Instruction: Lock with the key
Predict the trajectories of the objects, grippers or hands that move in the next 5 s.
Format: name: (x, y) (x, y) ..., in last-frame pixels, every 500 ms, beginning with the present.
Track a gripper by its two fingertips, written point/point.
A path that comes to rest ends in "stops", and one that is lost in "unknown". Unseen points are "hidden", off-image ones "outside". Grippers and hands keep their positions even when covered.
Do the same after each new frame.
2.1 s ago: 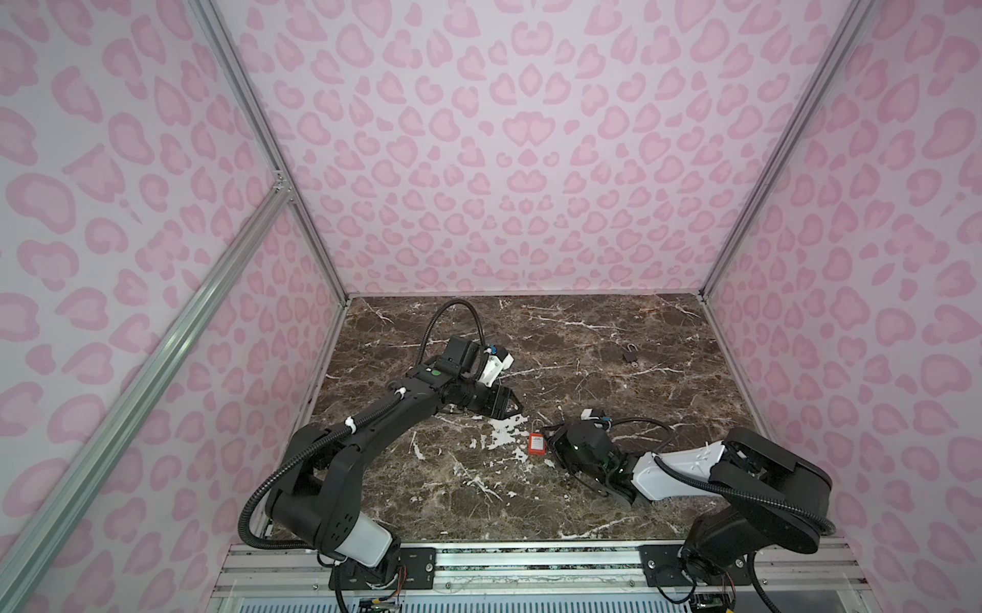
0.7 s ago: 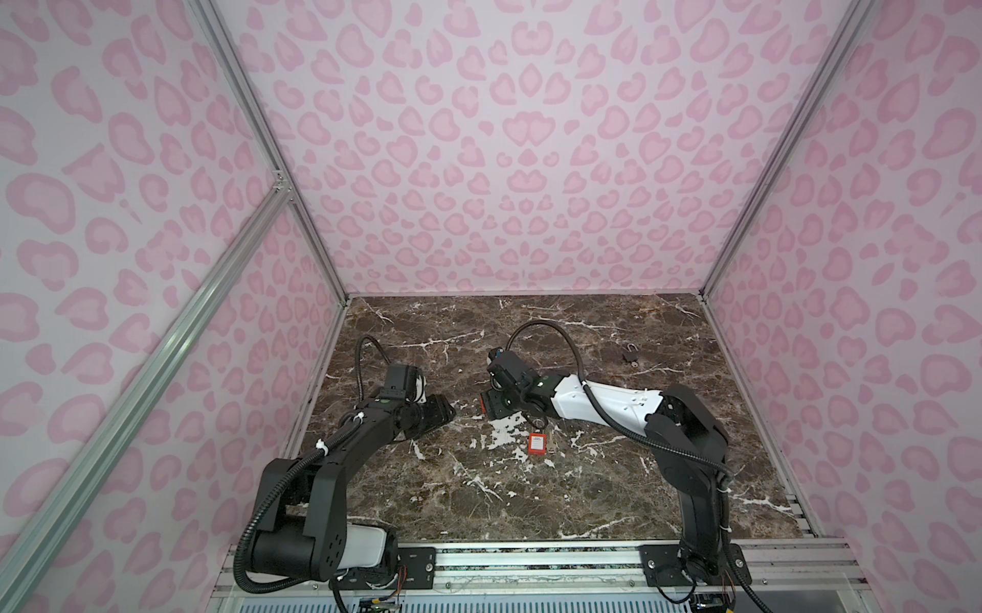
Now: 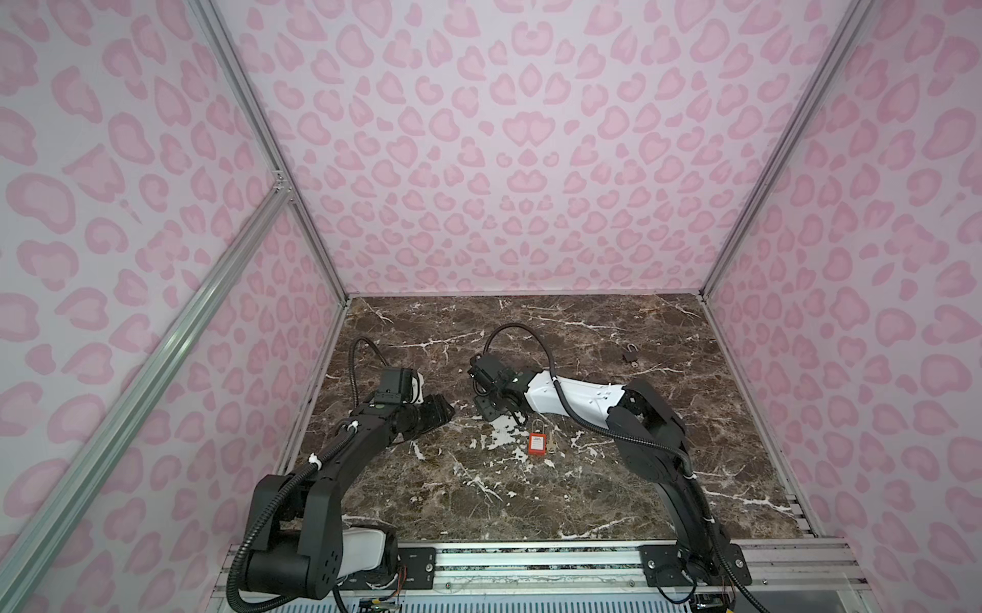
red padlock: (488, 405) hidden hidden (482, 394) (480, 393) (477, 386) (465, 363) (458, 346) (460, 343) stops
robot's left gripper: (434, 422)/(453, 411) (437, 418)/(457, 408) (452, 403)/(467, 391) (468, 395)/(478, 386) (476, 391)/(480, 387) (472, 383)/(476, 380) (463, 364)/(467, 361) (453, 347)/(455, 345) stops
robot's right gripper: (483, 406)/(502, 395) (491, 408)/(500, 402) (493, 404)/(503, 397) (483, 404)/(492, 396) (480, 402)/(489, 395) (485, 390)/(504, 380) (498, 354)/(505, 359) (490, 346)/(490, 352) (473, 346)/(471, 352) stops

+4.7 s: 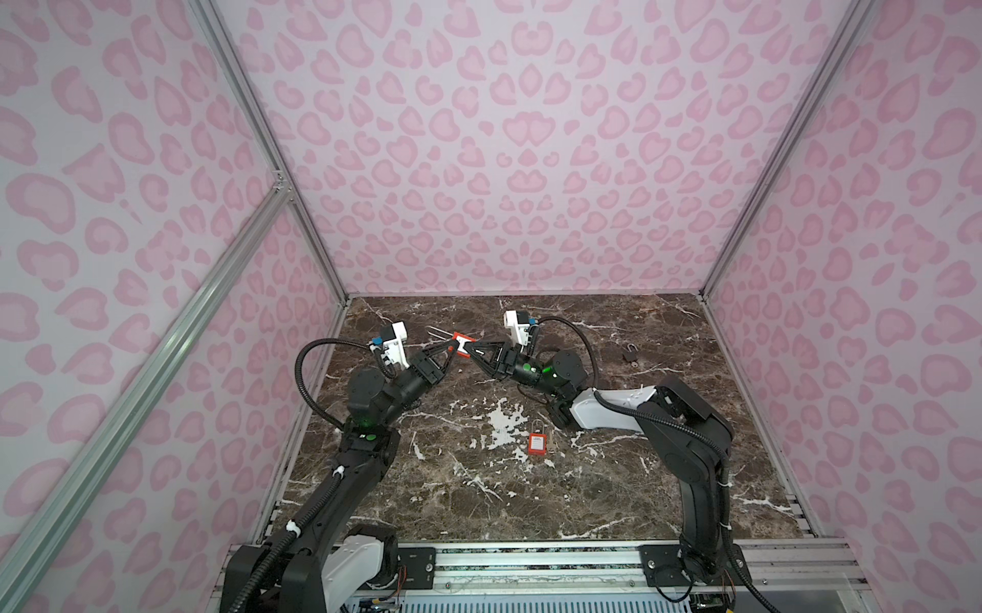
red padlock: (460, 343) (468, 340) (494, 347) (504, 359) (505, 359) (507, 355) (509, 352) stops
robot's left gripper: (456, 345)/(458, 343) (452, 348)/(458, 341) (451, 344)/(460, 339) (461, 346)/(470, 342) (480, 350)/(488, 347) (483, 350)/(487, 349) (484, 350)/(486, 349) (486, 348)/(487, 348) (492, 346)/(492, 345) (493, 349)/(498, 348) (500, 351)/(503, 350)
robot's right gripper: (466, 345)/(465, 346) (477, 341)/(476, 343) (512, 344)/(512, 345) (513, 360)/(514, 359) (511, 361)/(512, 360) (514, 352)/(515, 352) (517, 352)/(518, 351) (517, 350)/(517, 350) (515, 346)/(514, 346) (518, 344)/(517, 344) (510, 348)/(509, 348)

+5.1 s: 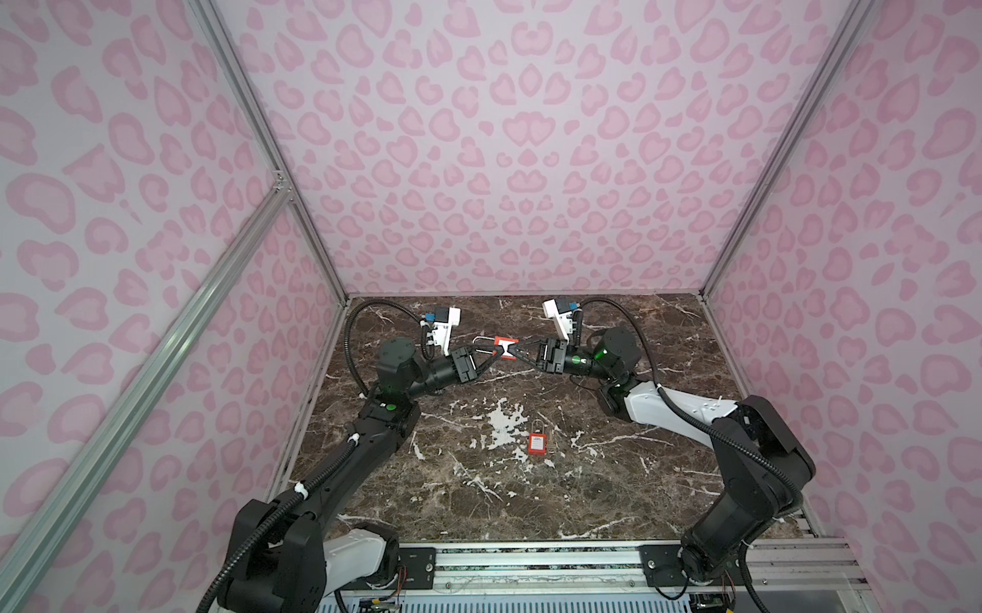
robot's right gripper: (509, 348)/(508, 348) (515, 342)/(513, 343) (523, 342)/(519, 344) (517, 357)/(518, 358) (537, 370)/(545, 363) (546, 354)/(551, 347) (530, 353)/(531, 348) (524, 351)/(525, 349) (525, 349)/(525, 349) (531, 351)/(531, 351) (538, 355)/(538, 354)

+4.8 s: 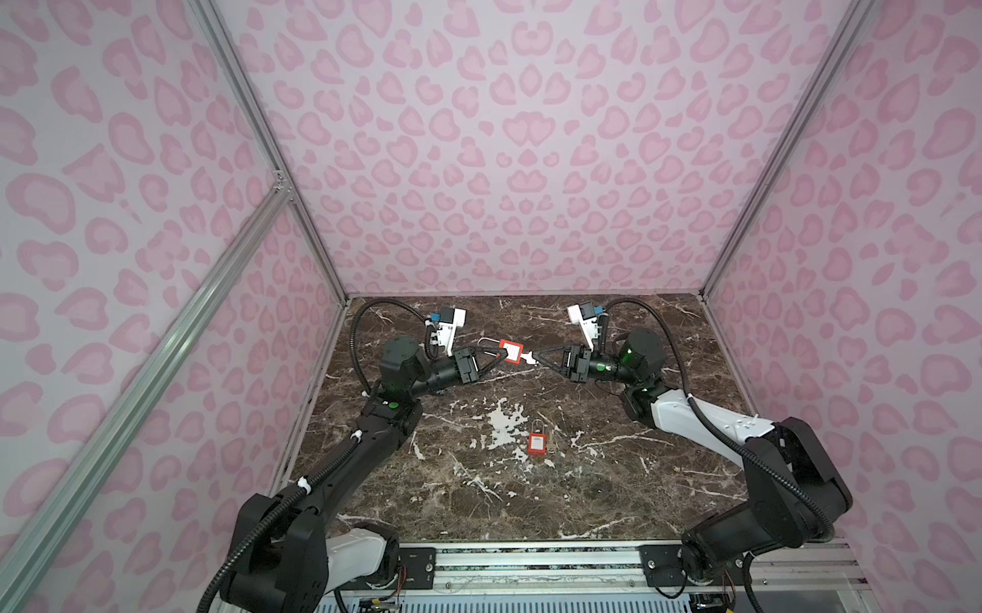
red padlock: (508, 352) (502, 347) (525, 366) (555, 412) (573, 443) stops
small silver key: (529, 359) (540, 359) (578, 360) hidden hidden hidden hidden hidden hidden hidden hidden
robot's left gripper: (502, 352)/(504, 351) (497, 348)/(499, 347) (521, 368)/(524, 367) (561, 424)/(566, 427) (569, 441)/(574, 443) (569, 445)/(574, 448) (566, 439)/(578, 445) (563, 427)/(577, 434) (562, 423)/(577, 430) (565, 415)/(582, 422) (570, 418)/(586, 425)
robot's right gripper: (534, 353)/(534, 353) (546, 358)/(546, 358) (587, 359)/(587, 359) (653, 374)/(654, 374) (663, 381)/(663, 382) stops

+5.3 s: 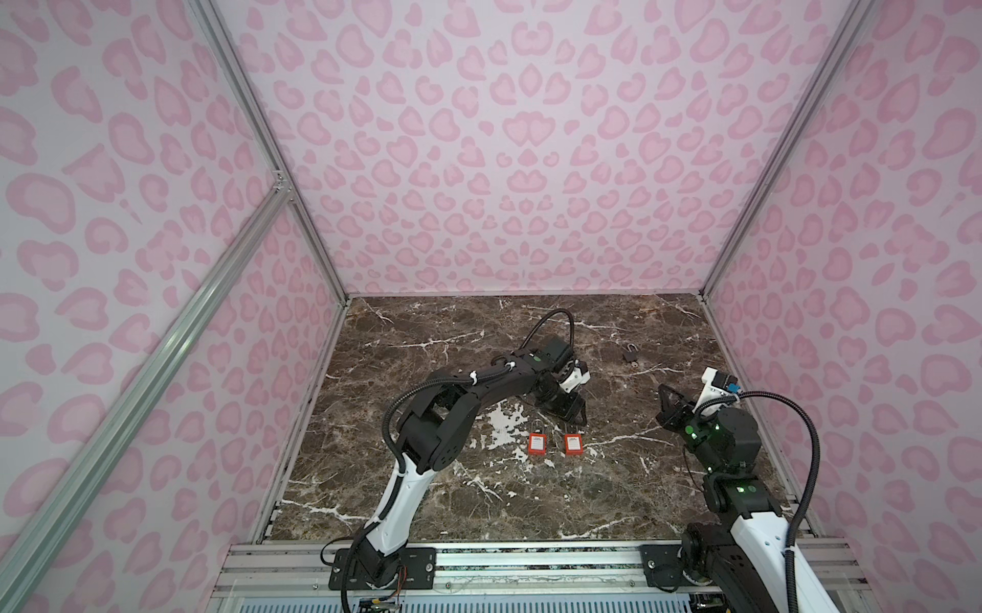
small silver key: hidden (641, 409) (620, 419) (597, 428) (593, 438) (591, 446) stops
robot's left gripper: (570, 418)/(586, 424) (569, 384)/(586, 390) (562, 386)/(580, 390) (559, 387)/(577, 392) stops
robot's right gripper: (661, 386)/(661, 386) (648, 413)/(648, 413) (625, 425)/(625, 425) (602, 427)/(602, 428) (599, 437)/(599, 437) (597, 437)/(598, 438) (589, 437)/(593, 445) (603, 429)/(612, 446) (657, 355)/(675, 368) (624, 350)/(644, 356) (622, 358)/(641, 357)

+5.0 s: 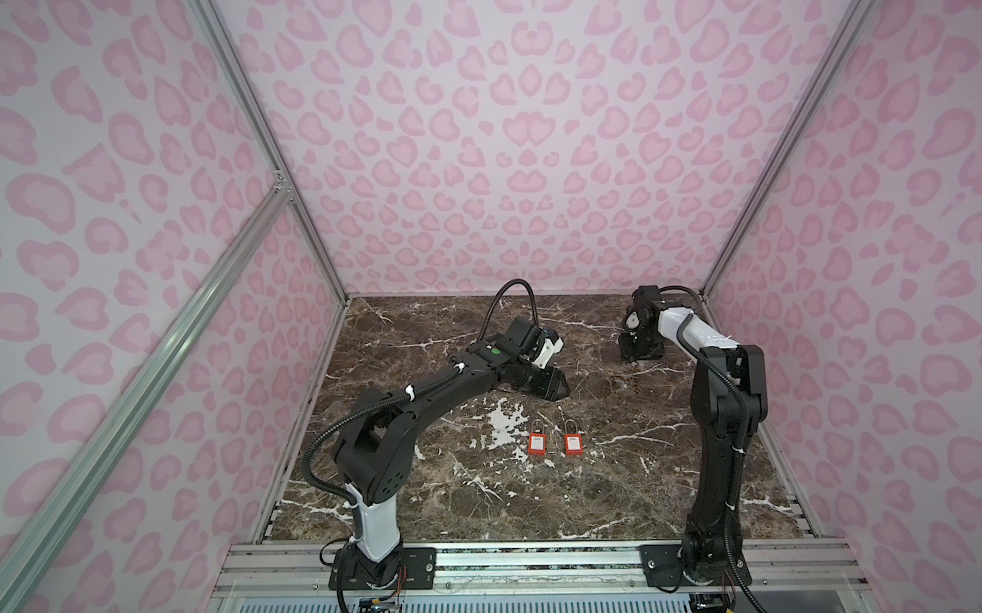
robot's left gripper: (552, 389)/(569, 393) (552, 391)/(570, 394) (552, 391)/(570, 394) (552, 390)/(570, 393) (553, 387)/(571, 390) (549, 386)/(567, 388) (536, 378)/(552, 373) (533, 373)/(547, 367) (536, 370)/(547, 364) stops
robot's right gripper: (622, 359)/(641, 358) (623, 358)/(640, 356) (622, 361)/(634, 360) (618, 361)/(634, 361) (616, 357)/(632, 358) (616, 359)/(627, 359) (586, 364)/(595, 362) (558, 374)/(566, 369) (540, 382)/(547, 376) (534, 384)/(541, 378) (532, 383)/(539, 377)

